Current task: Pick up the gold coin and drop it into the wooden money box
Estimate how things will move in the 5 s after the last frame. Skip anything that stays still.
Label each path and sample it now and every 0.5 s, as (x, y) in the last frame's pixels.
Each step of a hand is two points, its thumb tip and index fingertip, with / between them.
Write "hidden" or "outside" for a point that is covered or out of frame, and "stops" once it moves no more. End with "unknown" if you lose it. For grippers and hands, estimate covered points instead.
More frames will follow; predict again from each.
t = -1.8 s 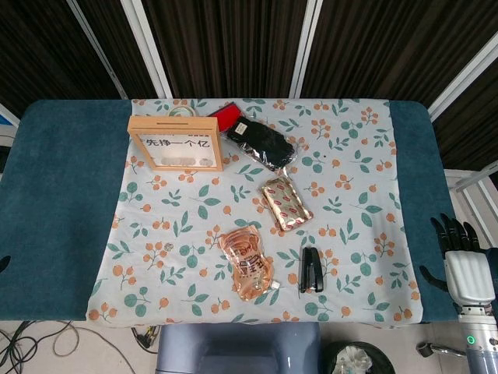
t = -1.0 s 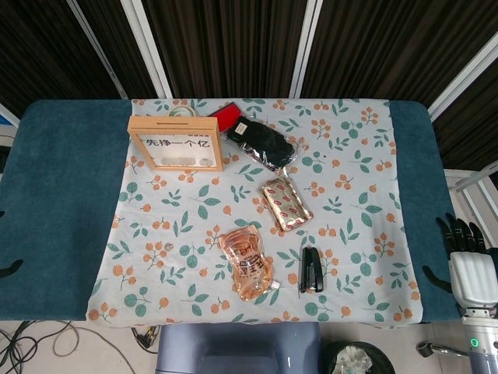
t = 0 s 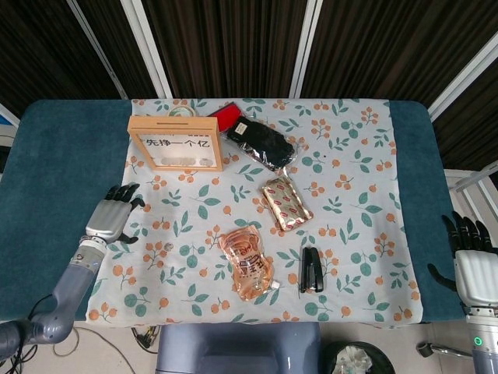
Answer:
small gold coin: (168, 247) (168, 247) (168, 247) (168, 247) (168, 247) (168, 247) (168, 247) (168, 245) (172, 236) (187, 210) (191, 165)
left robot hand: (137, 238)/(144, 206) (156, 243)/(164, 212) (163, 249)/(173, 219) (166, 249)/(175, 221) (169, 249)/(177, 223) (171, 249)/(178, 227) (171, 248)/(174, 237) (170, 245)/(170, 242) (173, 237)/(173, 233) (187, 212)/(187, 208) (192, 168)/(191, 163)
right robot hand: (429, 264)/(443, 216) (432, 263)/(447, 214) (433, 263)/(449, 214) (435, 263)/(451, 214) stops

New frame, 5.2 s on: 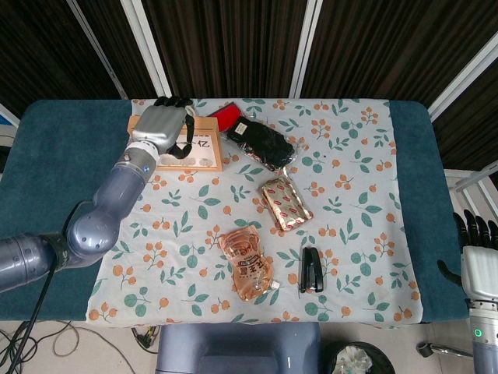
small gold coin: (189, 144) (178, 125) (172, 117) (172, 116) (174, 120) (174, 122) (177, 122) (177, 120) (180, 122) (199, 162) (199, 162)
left robot hand: (190, 146)/(189, 142) (178, 127)/(178, 123) (173, 119)/(172, 115) (173, 118)/(172, 114) (174, 122)/(174, 118) (174, 123)/(174, 119) (177, 123)/(177, 119) (177, 122)/(177, 118) (180, 123)/(181, 118) (181, 121)/(184, 114) (185, 101)/(194, 75)
right robot hand: (439, 260)/(455, 213) (450, 258)/(466, 212) (457, 257)/(473, 210) (459, 255)/(477, 209) (461, 255)/(479, 209) (463, 254)/(481, 208) (465, 253)/(483, 207) (468, 252)/(488, 206) stops

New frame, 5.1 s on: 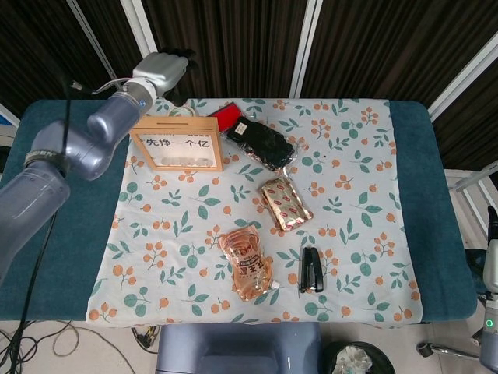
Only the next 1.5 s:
left robot hand: (185, 97)/(196, 67) (138, 149)/(151, 117) (67, 213)/(71, 180) (58, 232)/(61, 201)
right robot hand: (469, 252)/(490, 206) (451, 253)/(468, 207) (426, 261)/(434, 213) (415, 265)/(422, 217)

